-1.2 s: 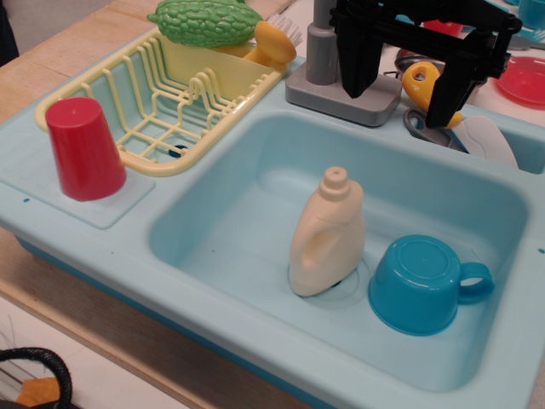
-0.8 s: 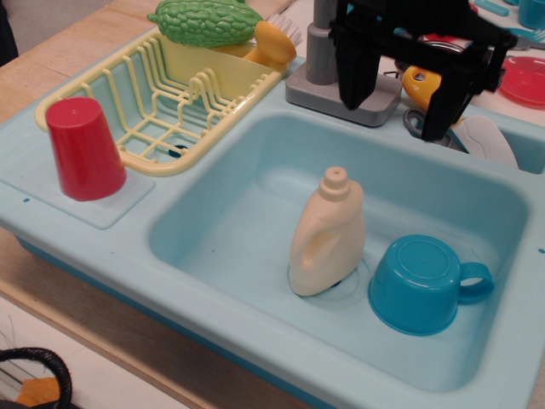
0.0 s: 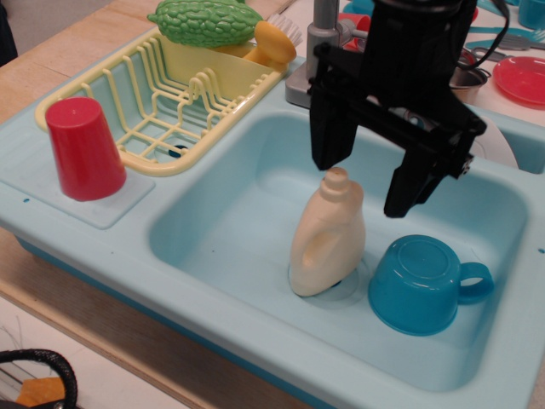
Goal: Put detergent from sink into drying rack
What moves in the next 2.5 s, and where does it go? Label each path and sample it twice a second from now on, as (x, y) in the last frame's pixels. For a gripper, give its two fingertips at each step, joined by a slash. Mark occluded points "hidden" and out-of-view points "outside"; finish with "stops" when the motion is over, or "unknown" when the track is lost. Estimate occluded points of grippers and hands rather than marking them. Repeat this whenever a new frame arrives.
cream detergent bottle: (328, 237) (330, 240) (326, 225) (297, 167) (196, 63) (171, 95)
black robot gripper: (323, 169)/(393, 216) (310, 201)/(373, 236) (305, 203)/(360, 230) (275, 142)/(331, 170) (169, 37)/(220, 57) (113, 0)/(174, 15)

